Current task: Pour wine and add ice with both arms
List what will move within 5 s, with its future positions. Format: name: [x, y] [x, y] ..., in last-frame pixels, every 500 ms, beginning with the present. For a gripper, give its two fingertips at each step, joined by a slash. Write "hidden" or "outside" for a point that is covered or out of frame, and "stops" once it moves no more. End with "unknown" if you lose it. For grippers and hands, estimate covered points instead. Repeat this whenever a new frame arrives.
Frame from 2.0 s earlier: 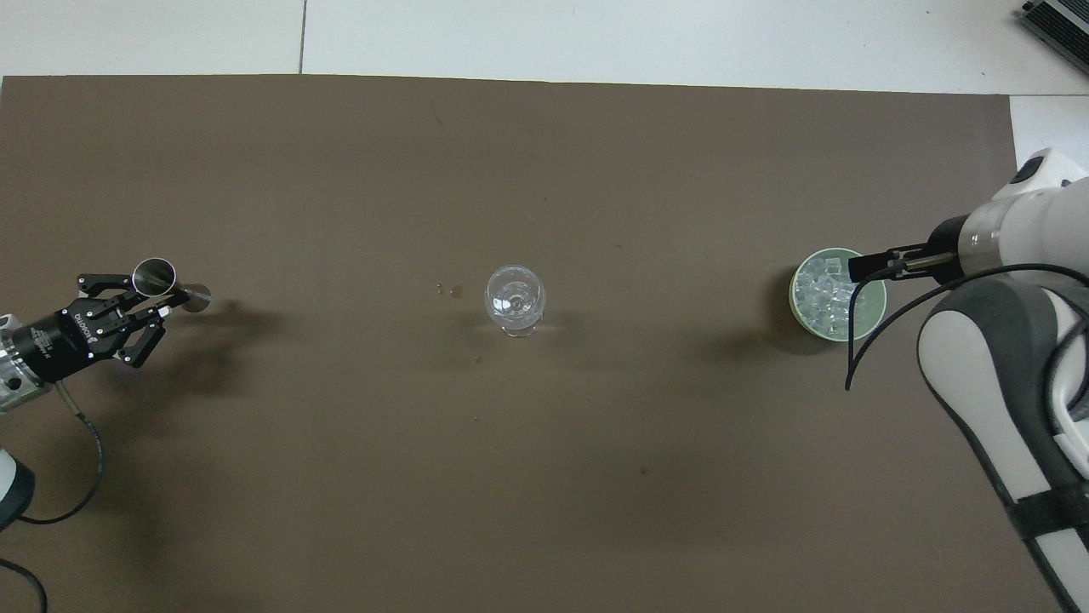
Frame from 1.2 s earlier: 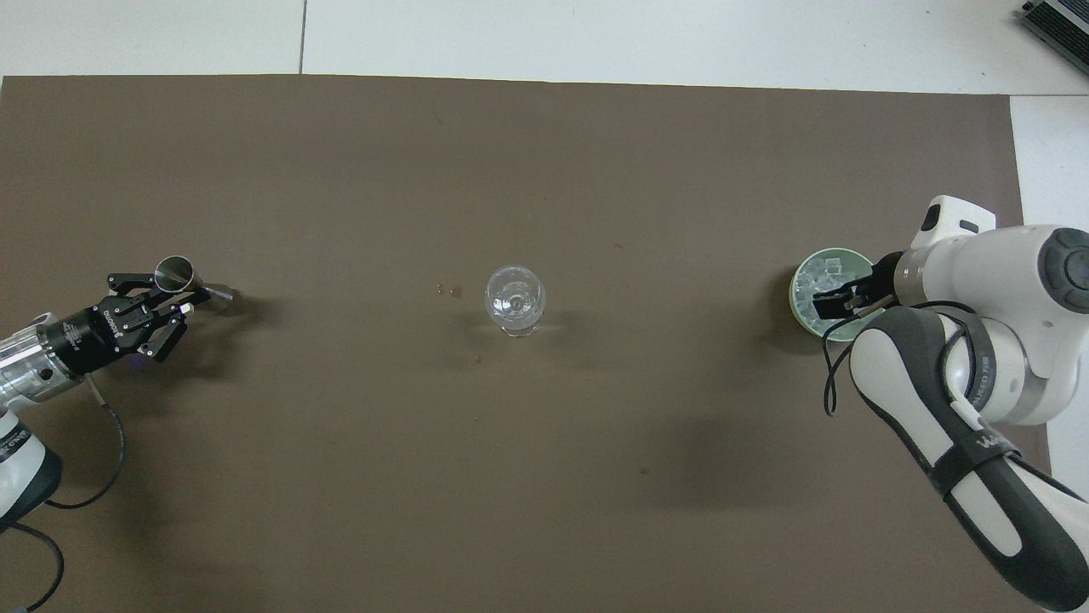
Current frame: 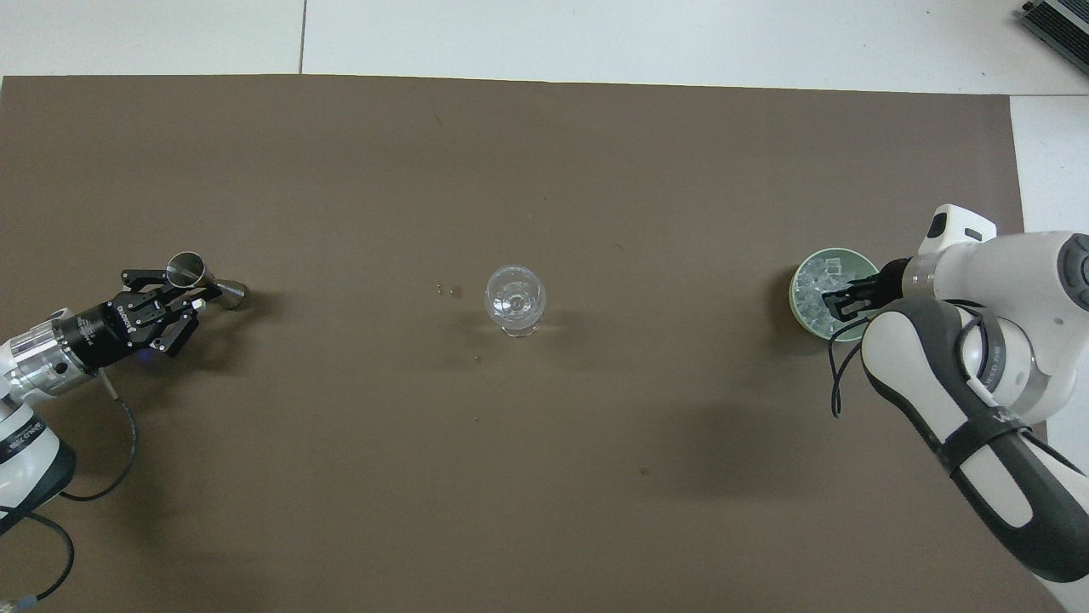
clear ice cube: [830, 305] [834, 301] [842, 281] [826, 261] [732, 249] [623, 252] [549, 263] [512, 284] [504, 298] [502, 307] [503, 308]
robot's left gripper: [210, 274]/[217, 286] [213, 275]/[219, 287] [216, 275]/[223, 287] [217, 275]/[224, 287] [215, 272]/[225, 289] [200, 262]/[225, 306] [196, 258]/[224, 309] [190, 252]/[217, 304] [182, 246]/[209, 300] [170, 238]/[198, 294] [138, 206]/[168, 267]
robot's right gripper: [853, 284]/[827, 297] [847, 284]/[834, 290] [854, 269]/[841, 273] [836, 252]/[821, 253] [745, 247]/[729, 244] [644, 255]/[628, 249] [568, 260]/[552, 254] [537, 275]/[522, 269] [530, 279]/[514, 273] [526, 284]/[504, 275] [545, 291]/[487, 268]

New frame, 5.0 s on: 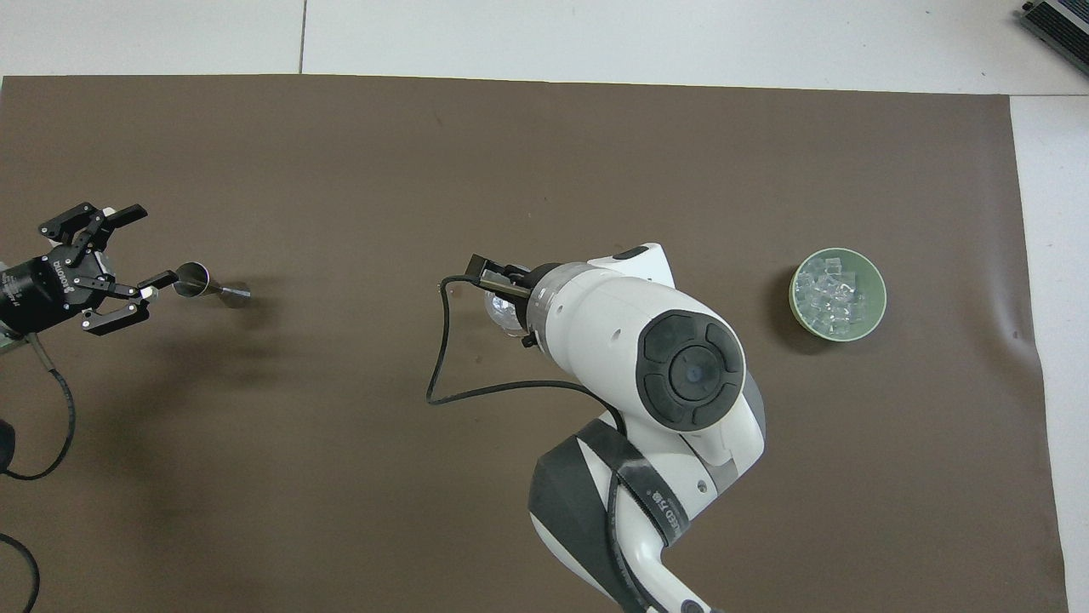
robot's left gripper: [140, 209]/[170, 270] [121, 179]/[157, 248] [111, 160]/[143, 240] [104, 146]/[121, 232] [120, 163]/[97, 235] [119, 188]/[61, 237] [152, 212]/[72, 241] [146, 216]/[64, 242] [140, 226]/[57, 249] [149, 237]/[65, 250] [153, 238]/[69, 250]
robot's right gripper: [543, 291]/[489, 269] [588, 256]/[520, 229] [707, 220]/[635, 195] [823, 226]/[743, 203] [929, 235]/[841, 218] [1010, 259]/[917, 243] [1084, 277]/[985, 264] outside/[990, 270] [1086, 287]/[987, 277] stops

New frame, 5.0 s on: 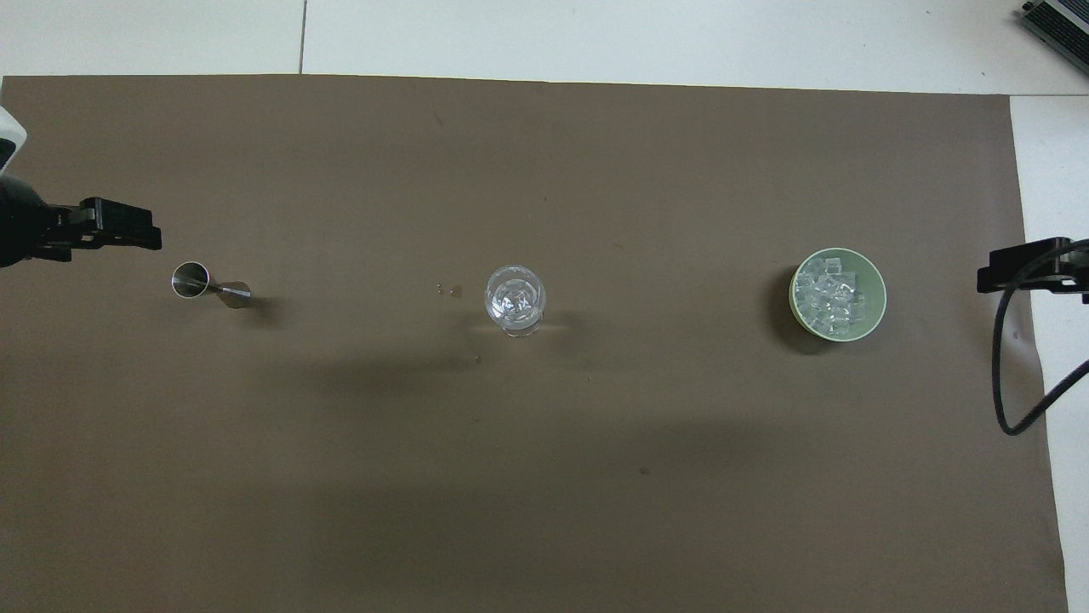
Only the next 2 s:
robot's left gripper: [153, 238]/[69, 250] [145, 260]/[60, 269] [142, 286]/[57, 291] stops

